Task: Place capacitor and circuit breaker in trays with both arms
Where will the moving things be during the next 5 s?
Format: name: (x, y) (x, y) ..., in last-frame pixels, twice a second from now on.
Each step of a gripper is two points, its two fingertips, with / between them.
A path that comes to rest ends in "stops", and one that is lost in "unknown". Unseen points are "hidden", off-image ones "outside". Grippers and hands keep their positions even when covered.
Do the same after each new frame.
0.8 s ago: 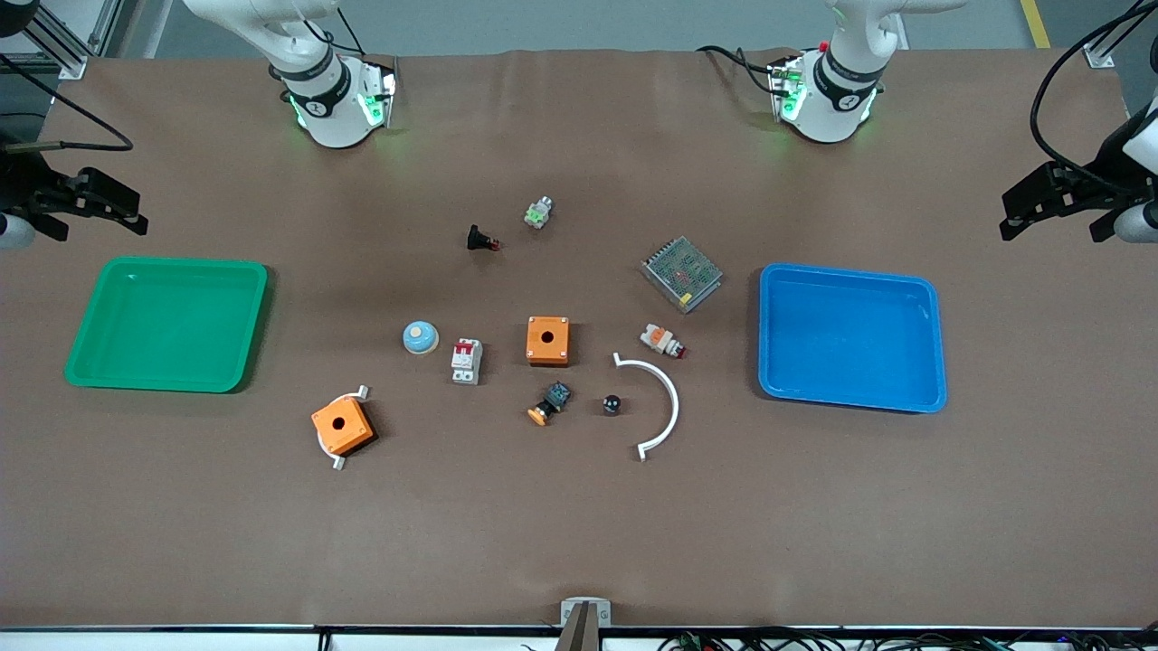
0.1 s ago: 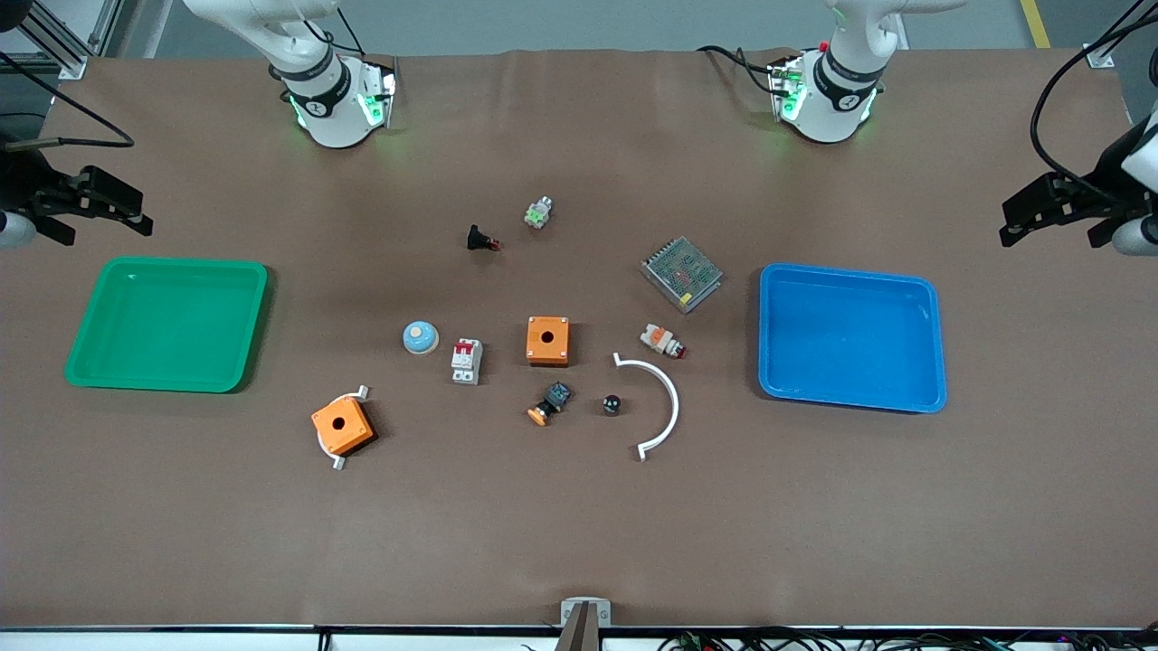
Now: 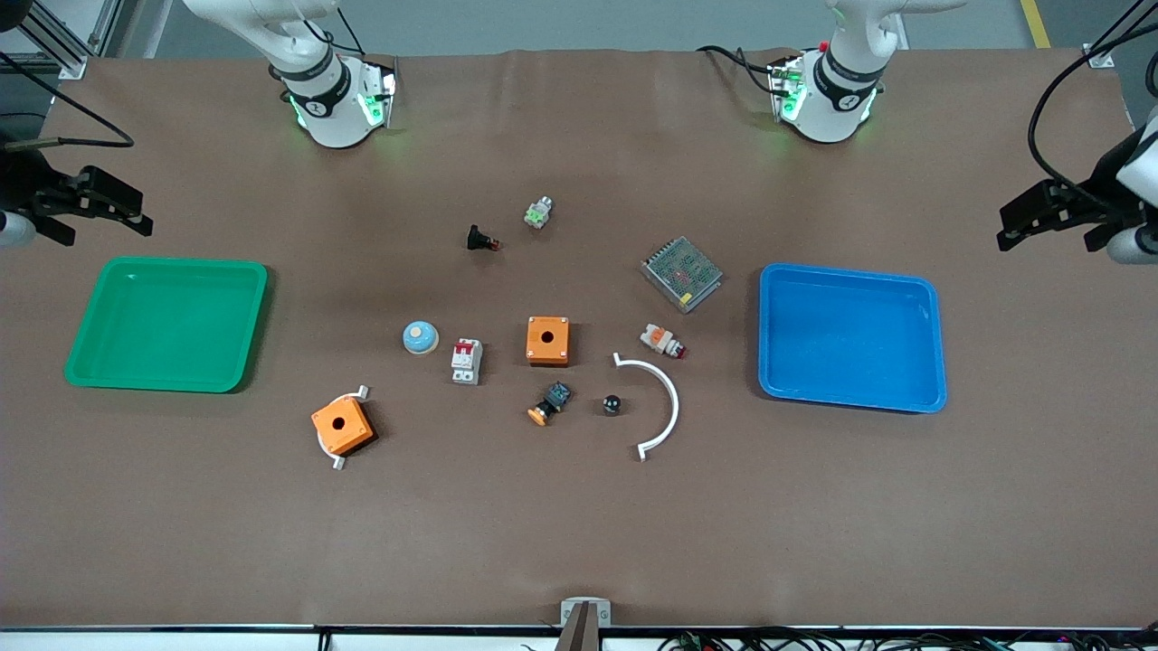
white and red circuit breaker: (467, 362) (467, 362) (467, 362) (467, 362) (467, 362) (467, 362) (467, 362) (467, 362) (428, 369) (364, 373) (257, 357)
robot's left gripper: (1001, 246)/(1081, 246) (922, 289)/(991, 289) (812, 349)/(873, 346) (697, 407)/(749, 400) (600, 423)/(649, 418) (581, 418)/(627, 415) (583, 414)/(627, 412) (595, 409)/(618, 408) (601, 415)/(624, 414) (606, 412)/(623, 410) (694, 416)/(712, 411)
robot's right gripper: (77, 238)/(148, 229) (77, 240)/(148, 229) (117, 277)/(187, 263) (249, 326)/(310, 320) (368, 360)/(421, 355) (431, 373)/(477, 373) (437, 368)/(478, 369) (455, 364)/(476, 364) (449, 374)/(470, 375) (352, 379)/(375, 378) (243, 361)/(267, 358)

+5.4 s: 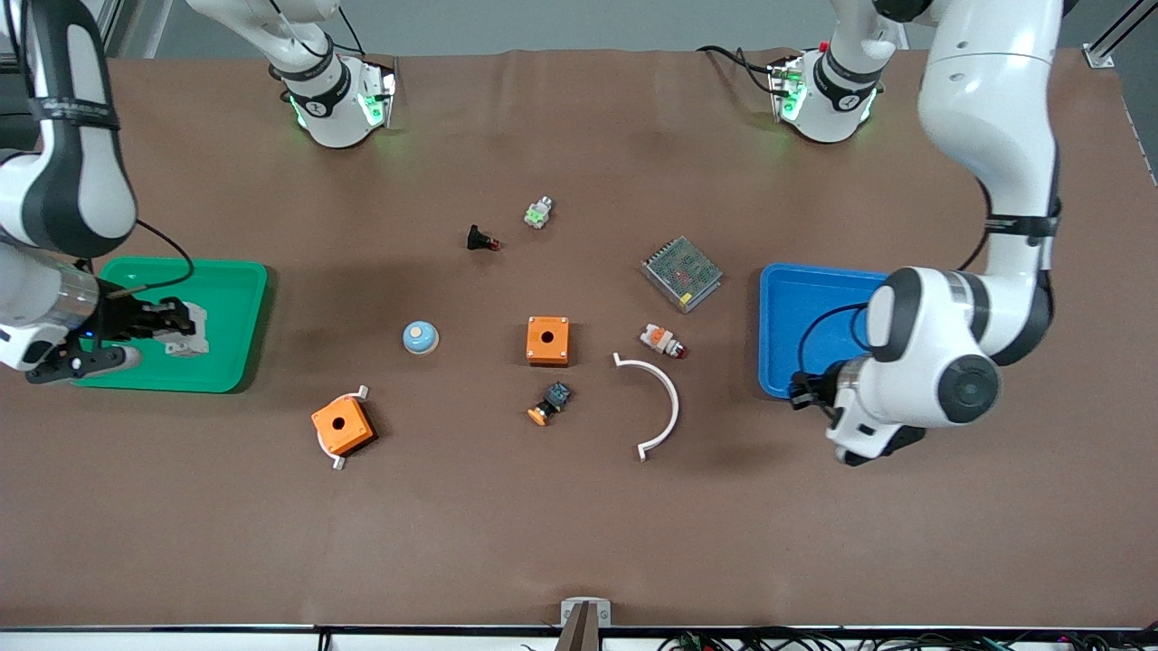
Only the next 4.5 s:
white and red circuit breaker: (185, 329) (162, 310) (168, 316) (180, 320) (191, 323) stops
robot's left gripper: (790, 390)/(808, 384) (842, 373)/(860, 367) (841, 374)/(858, 370) (843, 376)/(869, 371) (848, 391)/(891, 383) (901, 384)/(964, 373) (953, 366)/(1024, 351) (999, 317)/(1073, 301) (973, 266)/(1047, 253) (988, 244)/(1062, 232)
robot's right gripper: (171, 335)/(194, 330) (138, 316)/(159, 308) (148, 319)/(168, 311) (171, 324)/(190, 316) (180, 329)/(199, 320) (153, 331)/(197, 310) (91, 323)/(145, 305) (63, 273)/(131, 263) (46, 226)/(119, 218) (41, 213)/(115, 206)

